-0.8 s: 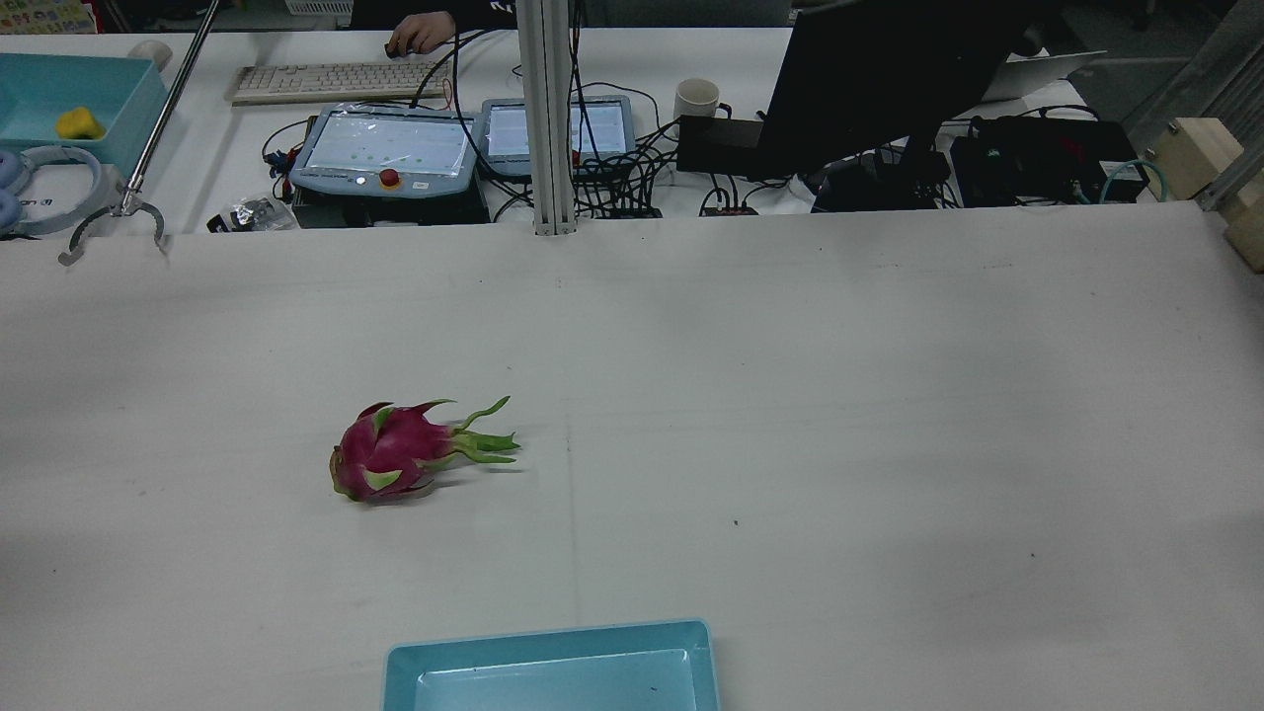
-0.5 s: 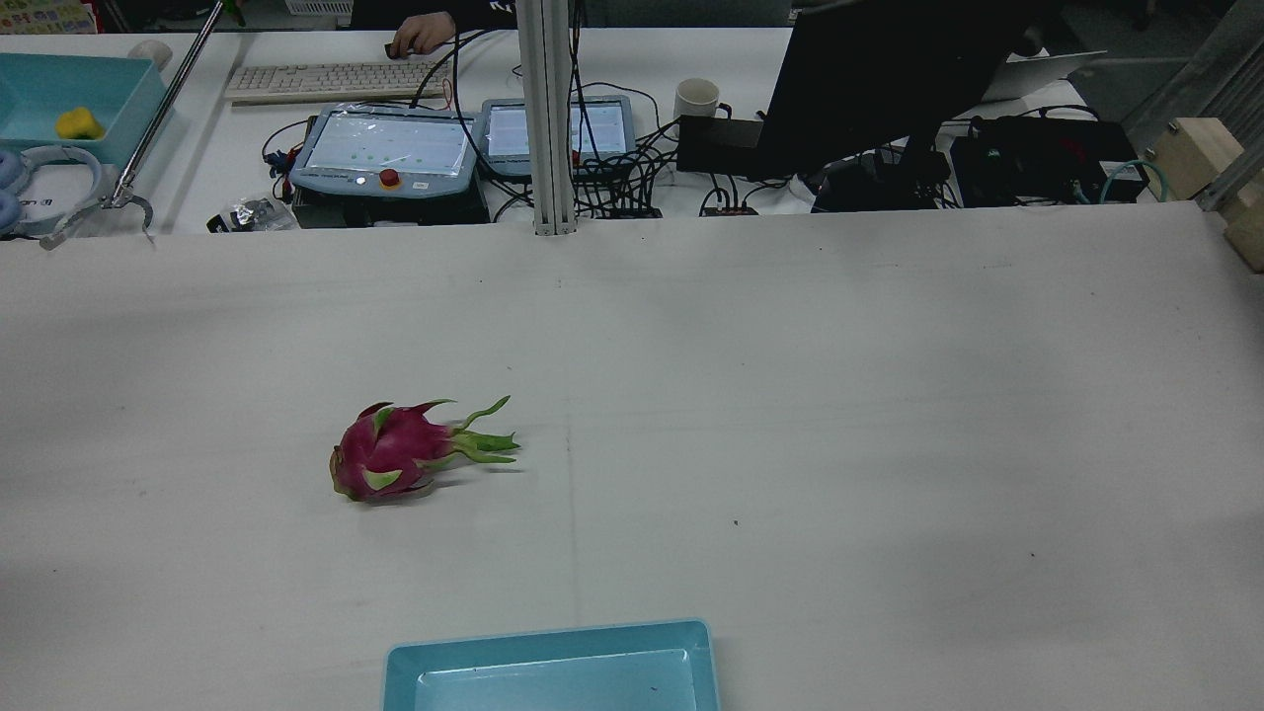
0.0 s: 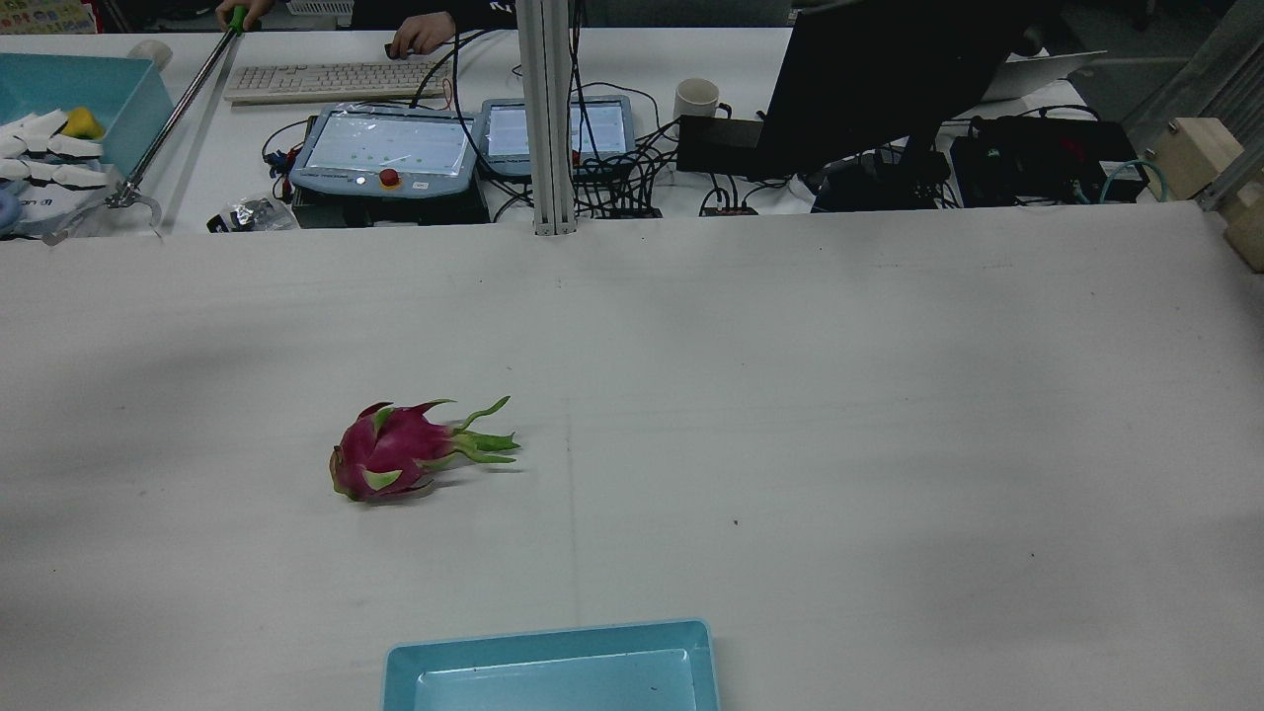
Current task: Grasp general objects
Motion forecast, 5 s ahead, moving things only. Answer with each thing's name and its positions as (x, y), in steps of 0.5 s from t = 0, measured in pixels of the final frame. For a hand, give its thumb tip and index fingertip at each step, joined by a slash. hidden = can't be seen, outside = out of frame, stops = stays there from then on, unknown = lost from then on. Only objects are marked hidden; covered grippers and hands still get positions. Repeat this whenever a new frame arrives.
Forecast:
pink dragon fruit: (403, 450) (403, 450) (403, 450) (403, 450) (403, 450) (403, 450) (403, 451) (403, 474) (410, 477) (432, 485) (480, 514)
white five-fingered robot hand: (0, 346)/(107, 180) (161, 451)/(264, 274) (216, 480)/(313, 307) (262, 502)/(352, 334) (297, 515)/(380, 354) (333, 527)/(407, 374) (346, 528)/(416, 386) (355, 535)/(393, 429) (366, 539)/(401, 431) (387, 550)/(425, 438) (424, 582)/(476, 459)
human hand on the left: (249, 26)/(225, 24) (245, 26)/(229, 28) (251, 41)/(231, 44) (255, 51)/(233, 55) stops

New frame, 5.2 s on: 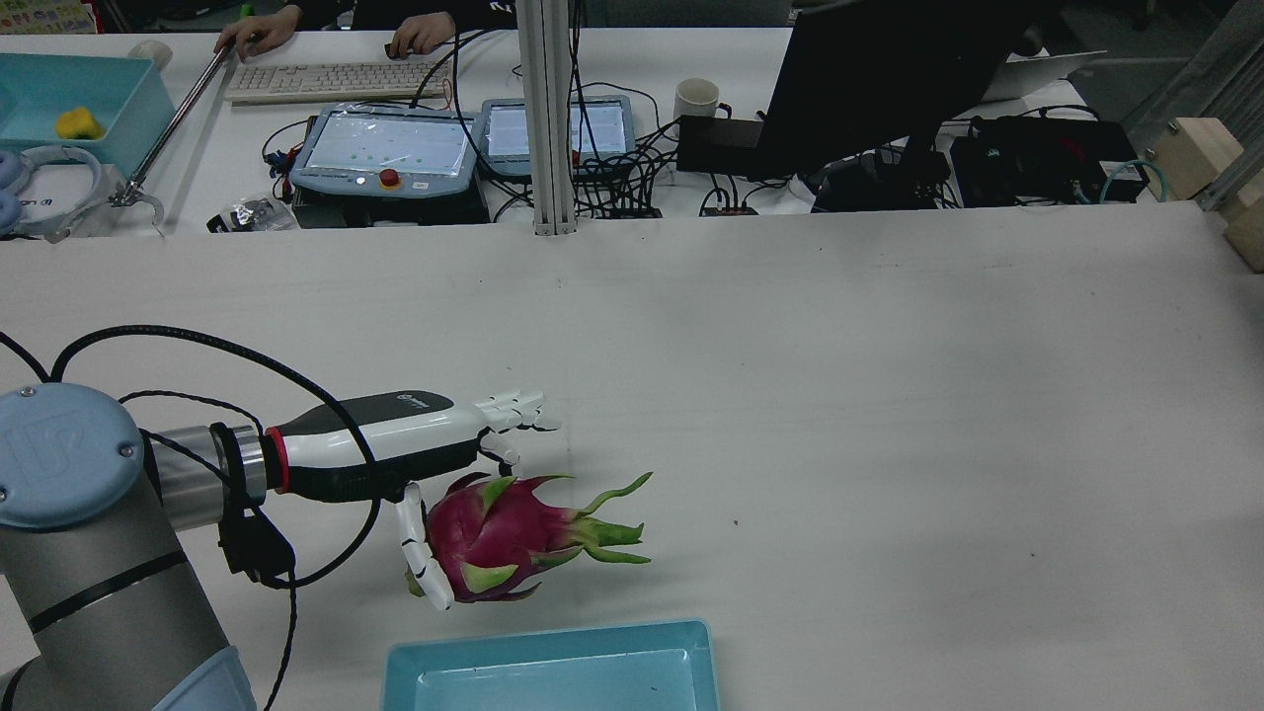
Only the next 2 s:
pink dragon fruit: (510, 535) (534, 629) (553, 709) (536, 707) (480, 693)
white five-fingered robot hand: (446, 606)/(508, 474) (453, 663)/(539, 575) (458, 709)/(568, 663) (455, 709)/(593, 665) (462, 709)/(640, 616)

